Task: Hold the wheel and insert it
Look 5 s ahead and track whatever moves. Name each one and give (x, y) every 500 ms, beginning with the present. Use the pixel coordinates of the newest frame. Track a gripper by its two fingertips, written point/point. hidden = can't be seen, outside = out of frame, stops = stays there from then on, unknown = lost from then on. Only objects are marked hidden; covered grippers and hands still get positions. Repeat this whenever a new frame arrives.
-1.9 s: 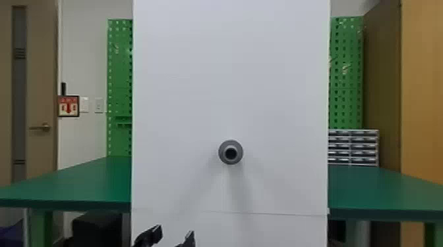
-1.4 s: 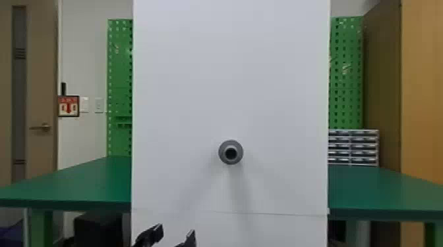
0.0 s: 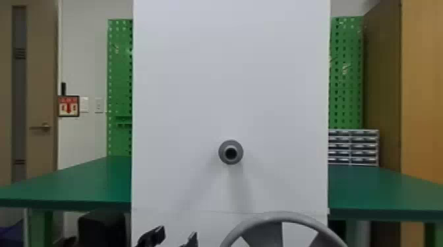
gray five-spoke wheel: (284, 246) (287, 246) (289, 225) (290, 203) (289, 183) (291, 169) (297, 160) (304, 157) (305, 157) (297, 160) (278, 161)
robot's left gripper: (175, 227)/(202, 232) (176, 227)/(204, 233) (178, 227)/(206, 234) (180, 228)/(208, 235) (184, 228)/(212, 236) (186, 228)/(214, 236) (187, 228)/(215, 236) (188, 227)/(215, 234) stops
robot's right gripper: outside outside (351, 230)/(357, 230) (353, 202)/(359, 202) (353, 182)/(358, 182) (351, 167)/(357, 167) (357, 159)/(363, 159) (366, 156)/(372, 156) (366, 157)/(372, 157) (358, 158)/(364, 159) (336, 158)/(341, 158)

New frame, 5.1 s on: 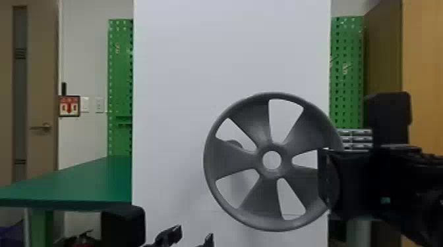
gray five-spoke wheel: (274, 161) (258, 163) (244, 160) (234, 157) (228, 156) (229, 155) stops
robot's right gripper: (332, 158)/(338, 157) (316, 156)/(321, 156) (303, 150)/(308, 150) (293, 147)/(298, 147) (288, 147)/(293, 147) (290, 147)/(295, 146) (291, 147)/(295, 146) (289, 149)/(294, 149) (286, 149)/(291, 149) stops

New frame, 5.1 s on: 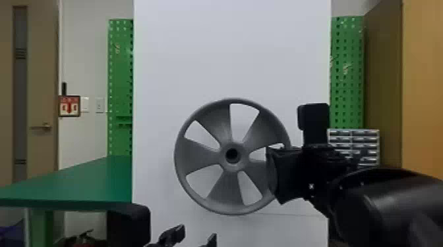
robot's right gripper: (284, 150)/(288, 150) (284, 150)/(288, 149) (283, 148)/(288, 148) (283, 151)/(287, 151) (281, 148)/(286, 147) (285, 149)/(289, 149) (280, 150)/(284, 150) (289, 151)/(293, 151) (291, 151)/(296, 151) (291, 153)/(296, 153) (279, 154)/(308, 155)

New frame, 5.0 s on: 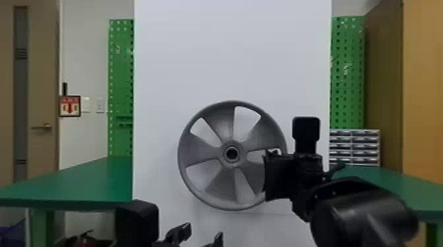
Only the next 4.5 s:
robot's left gripper: (200, 225)/(227, 234) (200, 225)/(227, 234) (200, 225)/(227, 234) (200, 226)/(227, 234) (196, 227)/(224, 235) (192, 225)/(219, 233) (192, 223)/(219, 231) (191, 223)/(218, 230) (187, 221)/(214, 228) (183, 222)/(210, 229)
robot's right gripper: (279, 154)/(308, 155) (272, 155)/(312, 156) (273, 154)/(313, 155) (272, 155)/(312, 156) (262, 151)/(304, 152) (258, 164)/(302, 166) (268, 187)/(314, 189) (291, 240)/(340, 244) outside outside

